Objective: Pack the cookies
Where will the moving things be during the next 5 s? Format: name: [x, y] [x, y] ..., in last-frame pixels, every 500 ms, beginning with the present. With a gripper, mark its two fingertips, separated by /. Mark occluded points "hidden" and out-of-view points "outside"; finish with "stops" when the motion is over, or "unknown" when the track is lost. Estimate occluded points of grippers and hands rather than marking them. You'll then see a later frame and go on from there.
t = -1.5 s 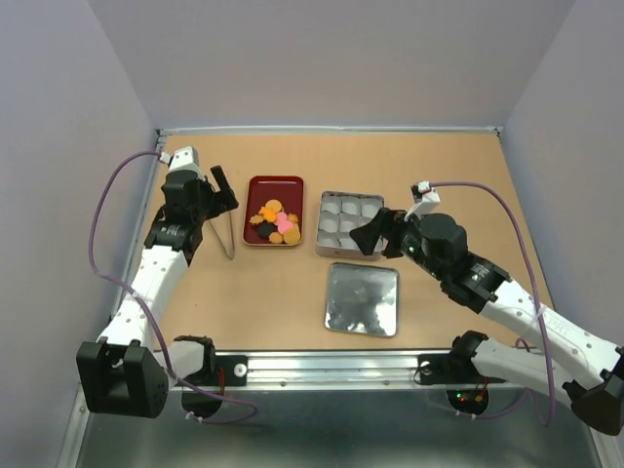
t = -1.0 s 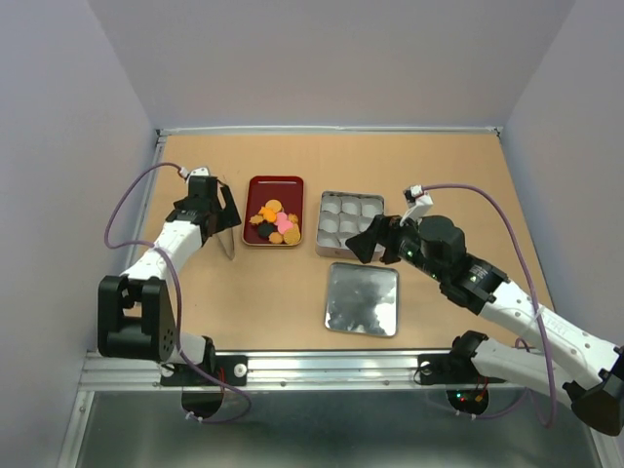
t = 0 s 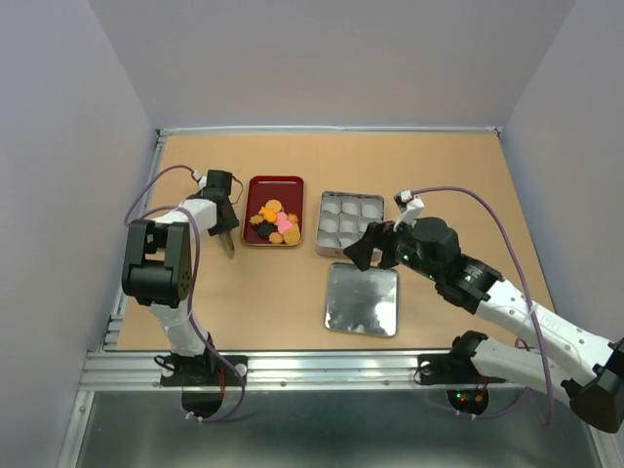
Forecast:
metal tongs: [221, 218] [243, 195] [265, 174] [286, 174] [291, 173] [282, 176] [280, 175] [279, 180] [277, 181] [275, 183] [278, 204]
robot's left gripper: [219, 231]/[228, 227] [220, 210]/[225, 208] [266, 192]/[271, 191] [288, 197]/[293, 197] [292, 197]/[297, 196] [286, 200]/[304, 197] [283, 196]/[295, 192] [282, 195]/[292, 192] [281, 198]/[290, 196] [278, 197]/[284, 195] [276, 230]/[287, 230]
robot's right gripper: [345, 249]/[370, 241] [323, 257]/[345, 246] [284, 244]/[302, 235] [273, 228]/[290, 220] [280, 225]/[283, 224] [276, 228]/[280, 227] [273, 221]/[276, 222] [272, 222]/[274, 223] [272, 223]/[275, 225] [271, 223]/[286, 233] [323, 201]/[345, 202]

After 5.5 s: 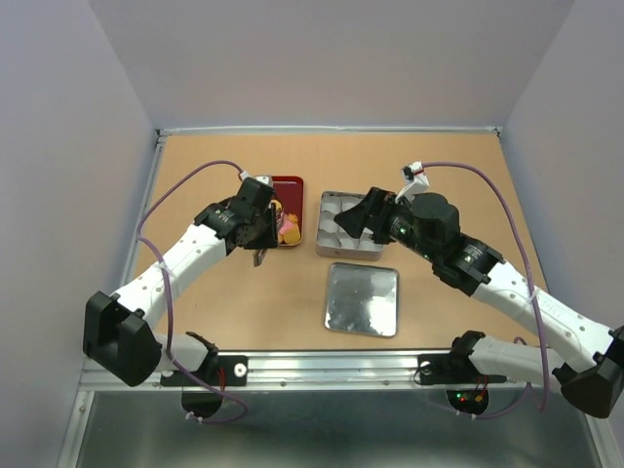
metal tongs: [264, 220] [259, 222] [261, 223] [264, 225] [266, 222] [266, 217] [288, 210] [310, 204] [326, 206] [326, 210] [324, 212]
orange fish-shaped cookie: hidden hidden hidden hidden hidden hidden hidden [324, 196] [336, 196] stops
robot's left gripper: [265, 243]/[275, 243] [254, 240]/[266, 240] [251, 238]/[268, 238] [256, 237]/[272, 236] [260, 237]/[273, 237] [261, 232]/[274, 231] [263, 228]/[275, 227] [296, 205]/[308, 205] [318, 208]/[329, 209] [317, 211]/[328, 212] [313, 214]/[330, 215]
robot's right gripper: [336, 216]/[361, 219] [332, 219]/[358, 223] [330, 221]/[356, 225] [328, 223]/[354, 226] [327, 225]/[353, 228] [326, 225]/[353, 228] [327, 225]/[353, 228] [338, 220]/[366, 223] [356, 219]/[384, 223] stops

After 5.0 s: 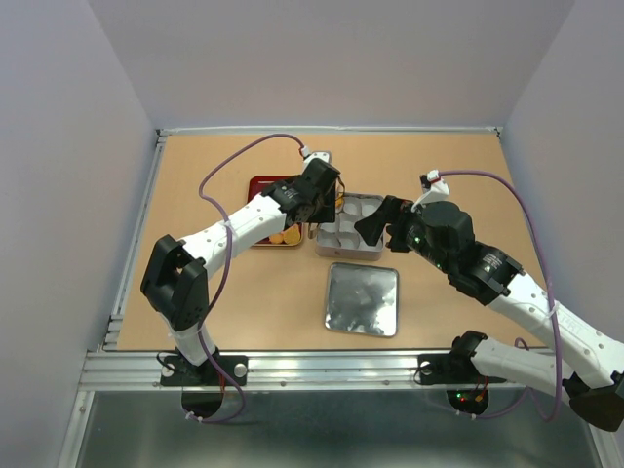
metal tongs: [326, 213] [303, 207] [261, 220] [266, 221] [268, 221] [274, 212] [303, 192] [331, 204] [341, 215] [341, 215] [290, 204]
round orange cookie: hidden hidden [276, 207] [276, 207] hidden hidden [315, 171] [343, 187] [352, 204] stops
robot's left gripper: [313, 214]/[330, 215] [289, 212]/[308, 212] [247, 233]/[265, 232] [256, 232]/[273, 231] [260, 230]/[276, 229] [261, 226]/[274, 225] [304, 201]/[318, 202] [330, 218]/[343, 220] [328, 225]/[342, 227] [326, 222]/[343, 225] [271, 211]/[291, 209]
robot's right gripper: [357, 223]/[386, 226] [357, 223]/[386, 226] [355, 225]/[384, 229] [354, 228]/[383, 232] [354, 228]/[383, 232] [352, 230]/[381, 233] [362, 220]/[394, 222] [393, 211]/[425, 216] [390, 216]/[422, 221] [387, 220]/[419, 225] [385, 224]/[416, 229]

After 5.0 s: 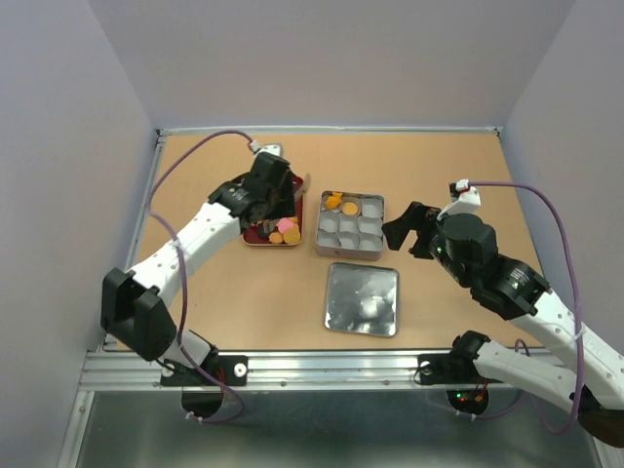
metal tongs: [287, 203] [251, 254] [219, 270] [213, 273] [213, 273] [213, 273] [214, 270] [213, 242] [240, 206] [275, 193] [289, 174]
robot's left gripper: [271, 211]/[291, 209] [242, 239]/[262, 237] [240, 252]/[259, 248] [219, 273]/[247, 257] [212, 284]/[236, 264] [216, 296]/[239, 275] [222, 292]/[233, 282] [226, 282]/[232, 278] [242, 220]/[249, 217] [287, 222]/[293, 221] [293, 204]/[299, 202]
robot's right gripper: [385, 224]/[416, 229] [380, 229]/[411, 234] [379, 231]/[410, 236] [364, 247]/[393, 250] [352, 250]/[380, 250] [351, 258]/[379, 255] [350, 259]/[378, 254] [351, 258]/[379, 254] [344, 239]/[373, 236] [290, 225]/[309, 224] [286, 218]/[300, 218]

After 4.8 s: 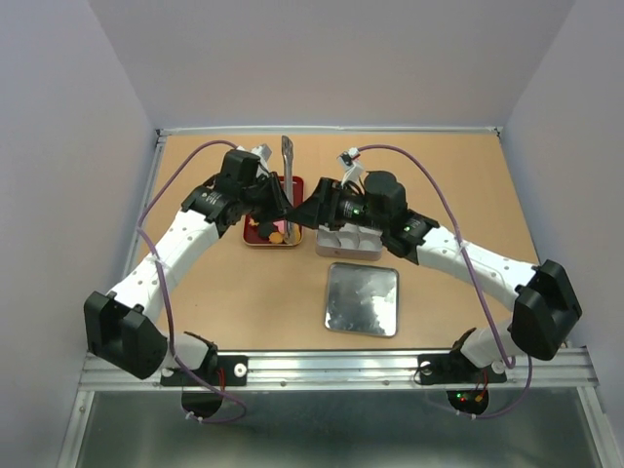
metal tongs: [288, 189] [292, 158] [297, 167] [295, 170] [292, 173] [288, 175] [288, 175] [288, 177] [282, 189] [268, 219] [262, 238]
robot's left gripper: [290, 215]/[296, 213] [295, 187]/[301, 185] [299, 194]/[305, 192] [301, 202]/[307, 200] [296, 202]/[306, 198] [298, 200]/[306, 197] [286, 204]/[304, 197] [291, 204]/[302, 200] [287, 207]/[293, 205] [264, 239]/[271, 238] [259, 258]/[266, 258]
robot's right gripper: [286, 218]/[301, 217] [291, 223]/[307, 223] [287, 222]/[304, 222] [290, 216]/[295, 216] [289, 216]/[293, 217] [286, 214]/[290, 215] [287, 213]/[290, 215] [287, 215]/[291, 217] [286, 217]/[305, 221] [335, 222]/[358, 223] [340, 229]/[365, 231]

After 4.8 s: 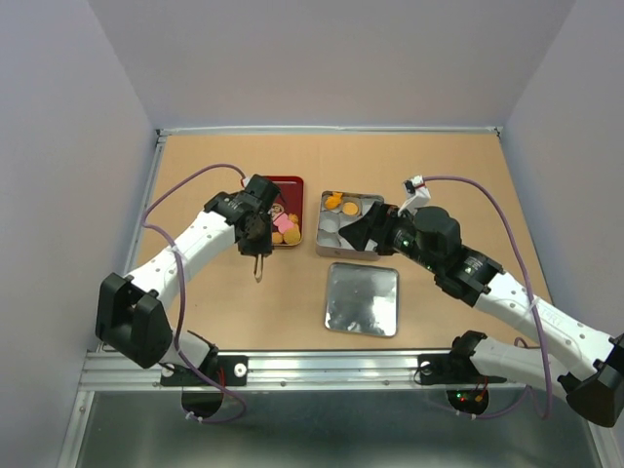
metal tongs: [261, 238] [262, 238] [263, 237] [263, 236] [262, 231] [260, 223] [258, 212] [255, 215] [251, 218] [249, 221] [252, 225]
robot's left gripper: [259, 254]/[266, 254] [257, 257]/[266, 257] [256, 256]/[266, 256] [250, 254]/[265, 255] [250, 246]/[264, 247] [243, 245]/[257, 246] [244, 233]/[257, 234] [239, 239]/[252, 239] [231, 238]/[245, 238] [233, 245]/[247, 245] [239, 246]/[249, 246]

